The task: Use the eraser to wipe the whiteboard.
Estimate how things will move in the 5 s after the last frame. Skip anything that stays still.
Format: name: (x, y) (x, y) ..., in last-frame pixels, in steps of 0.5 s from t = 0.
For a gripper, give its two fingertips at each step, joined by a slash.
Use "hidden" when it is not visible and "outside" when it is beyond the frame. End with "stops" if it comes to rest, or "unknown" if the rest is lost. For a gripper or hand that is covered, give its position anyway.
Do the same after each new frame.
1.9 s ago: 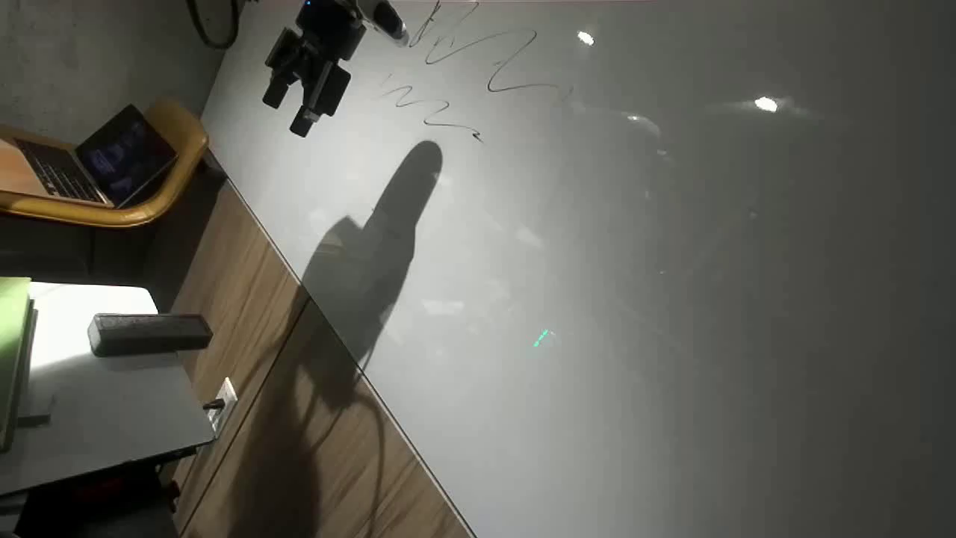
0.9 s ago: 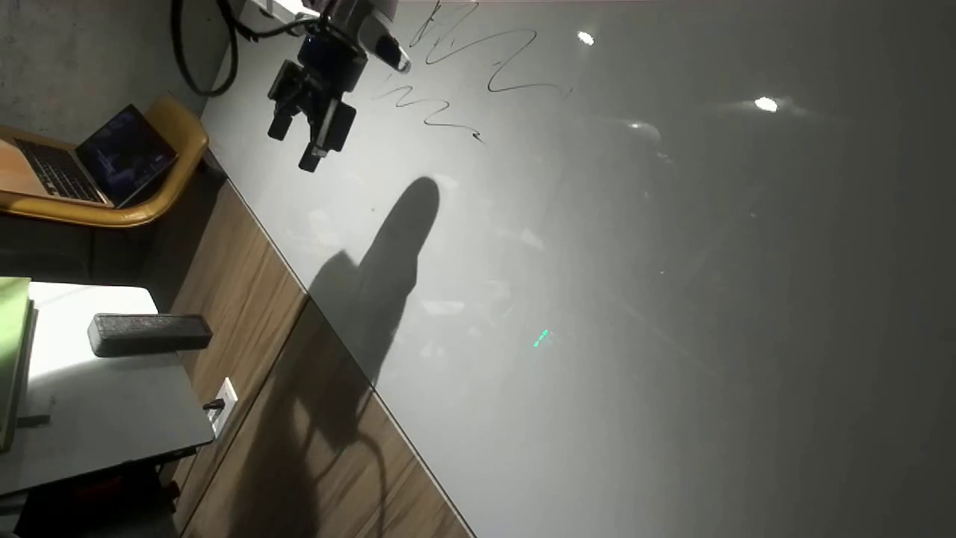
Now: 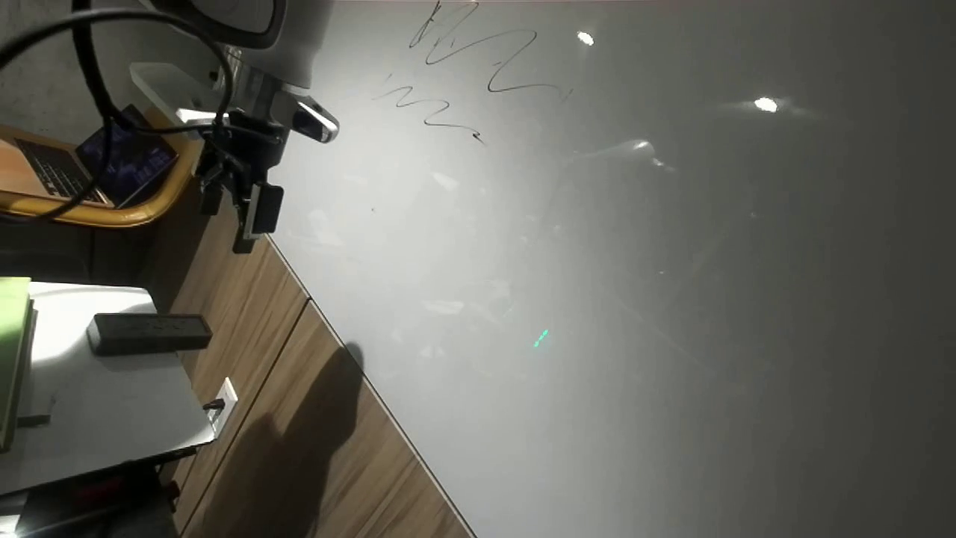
dark rectangular whiteboard eraser: (149, 333) (149, 333) (149, 333) (149, 333) (149, 333) (149, 333) (151, 332) (159, 319) (244, 230) (338, 145) (410, 111)
gripper: (240, 251)/(209, 216) (195, 316)/(172, 281) (167, 327)/(150, 290) (168, 334)/(150, 295) (177, 333)/(158, 295) (172, 340)/(153, 302) (164, 346)/(150, 315) (173, 329)/(160, 307) (235, 253)/(221, 235) (354, 143)/(338, 129) (416, 116)/(400, 106)

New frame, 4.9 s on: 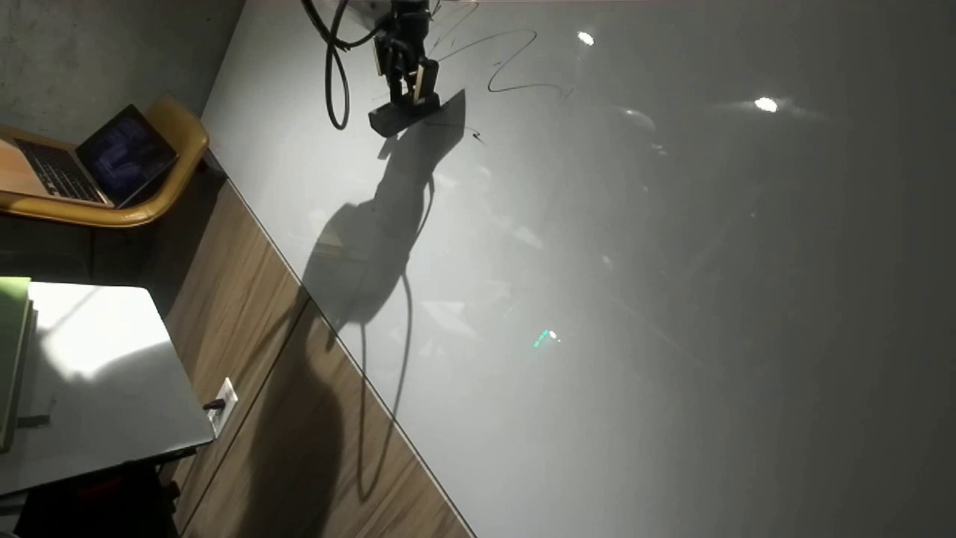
dark rectangular whiteboard eraser: (405, 114) (426, 102) (454, 93) (484, 84) (519, 108) (560, 162) (558, 155) (541, 103) (506, 32) (455, 2) (430, 0)
gripper: (415, 116)/(398, 105) (434, 103)/(417, 93) (484, 58)/(465, 51) (501, 61)/(482, 55) (527, 103)/(507, 99) (573, 163)/(550, 158) (570, 156)/(548, 152) (555, 100)/(533, 99) (518, 19)/(498, 18) outside outside

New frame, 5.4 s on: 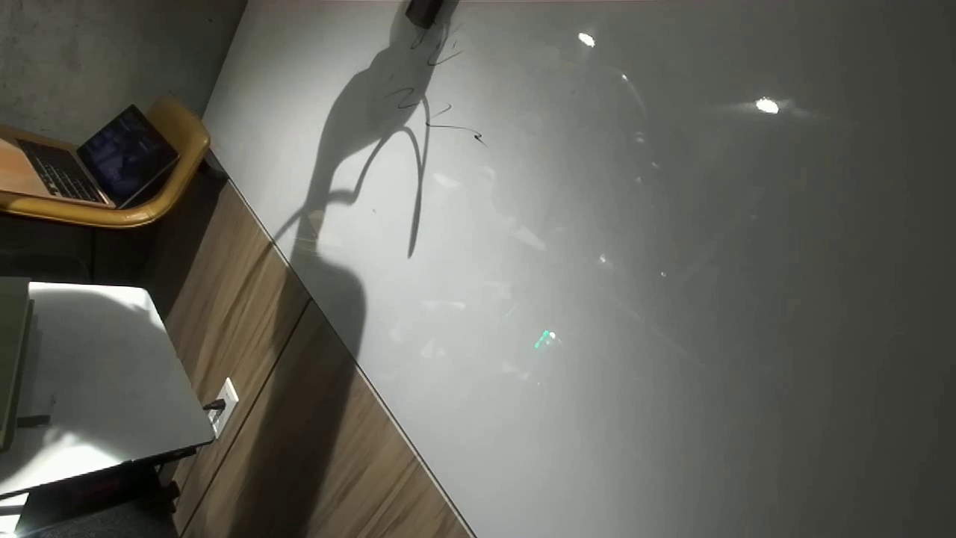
dark rectangular whiteboard eraser: (429, 3) (444, 28) (451, 51) (443, 64) (409, 58) (393, 47) (390, 52) (390, 61) (387, 69) (383, 76) (382, 83)
gripper: outside (455, 25)/(438, 20) (468, 59)/(450, 55) (455, 63)/(437, 59) (416, 57)/(400, 52) (400, 44)/(384, 38) (399, 44)/(383, 38) (403, 54)/(387, 48) (394, 69)/(378, 64) (391, 75)/(375, 69) (388, 82)/(373, 76)

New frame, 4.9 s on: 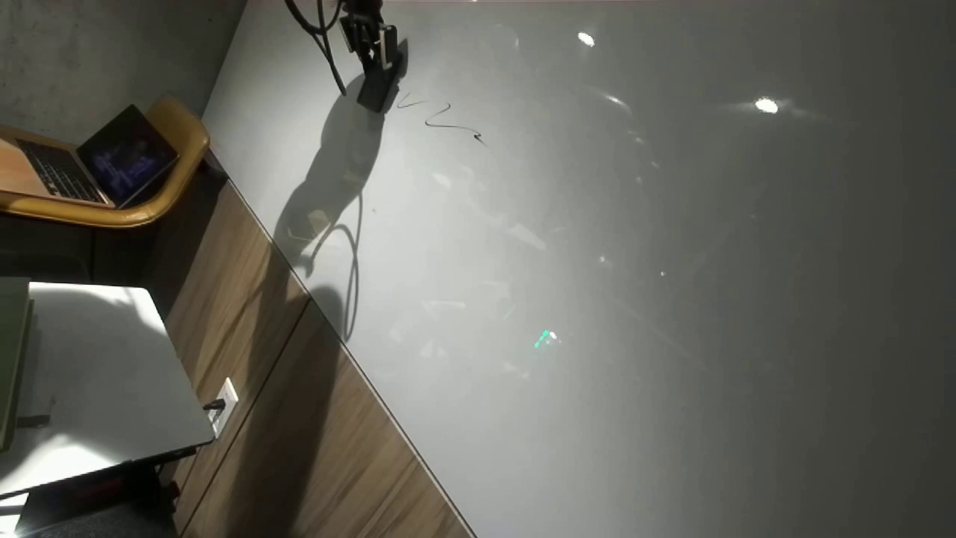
dark rectangular whiteboard eraser: (381, 81) (384, 90) (398, 109) (429, 139) (468, 175) (509, 193) (480, 145) (454, 114) (431, 84) (409, 67) (391, 69)
gripper: (388, 80)/(373, 75) (391, 88)/(375, 83) (405, 108)/(390, 103) (431, 137)/(416, 134) (474, 175)/(458, 172) (519, 196)/(501, 193) (486, 143)/(471, 141) (457, 110)/(442, 107) (442, 87)/(427, 84) (414, 61)/(399, 56) (395, 71)/(380, 65)

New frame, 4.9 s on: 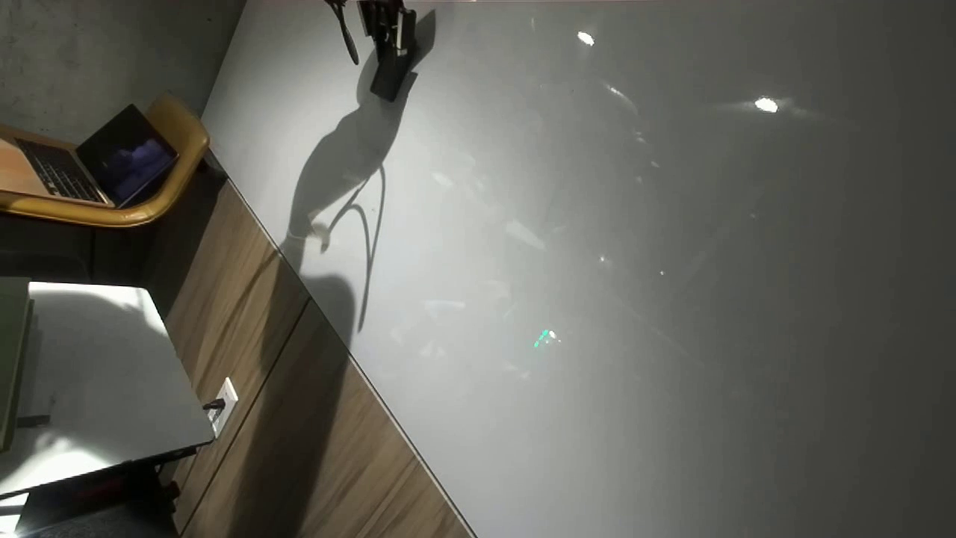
dark rectangular whiteboard eraser: (394, 69) (381, 68) (381, 51) (391, 32) (379, 64) (358, 115) (327, 168) (271, 249) (210, 301) (161, 306) (153, 304)
gripper: (401, 69)/(386, 63) (381, 72)/(366, 65) (388, 55)/(373, 48) (402, 26)/(387, 19) (386, 67)/(370, 60) (376, 110)/(361, 104) (338, 168)/(319, 161) (289, 254)/(266, 244) (228, 308)/(203, 293) (180, 311)/(155, 295) (170, 305)/(150, 287)

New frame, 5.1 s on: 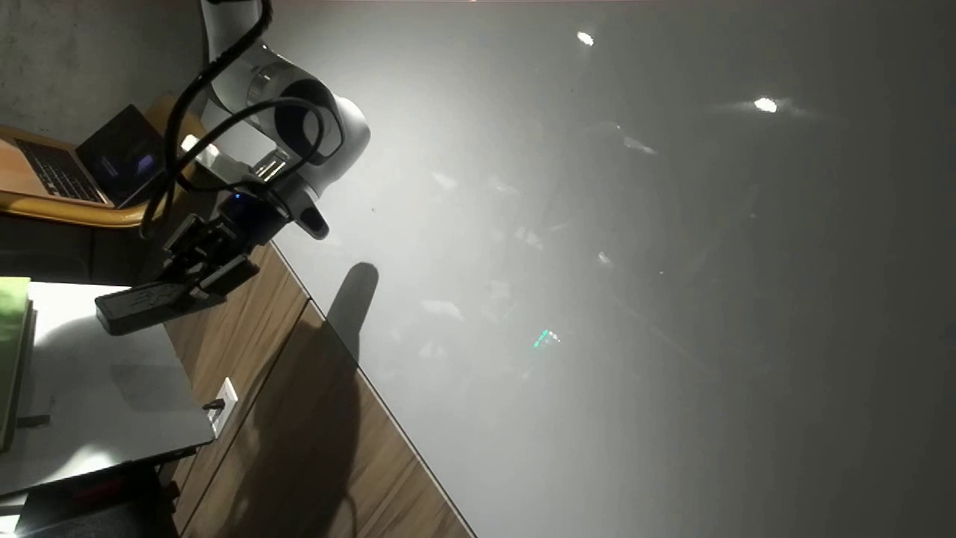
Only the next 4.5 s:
dark rectangular whiteboard eraser: (158, 305) (161, 322) (151, 326) (143, 333) (143, 342) stops
gripper: (176, 309)/(158, 290) (176, 328)/(162, 308) (165, 334)/(152, 313) (159, 339)/(143, 313) (171, 336)/(148, 299) (239, 264)/(206, 230) (323, 181)/(285, 153) (363, 145)/(324, 121) (383, 150)/(345, 126) (384, 151)/(346, 126)

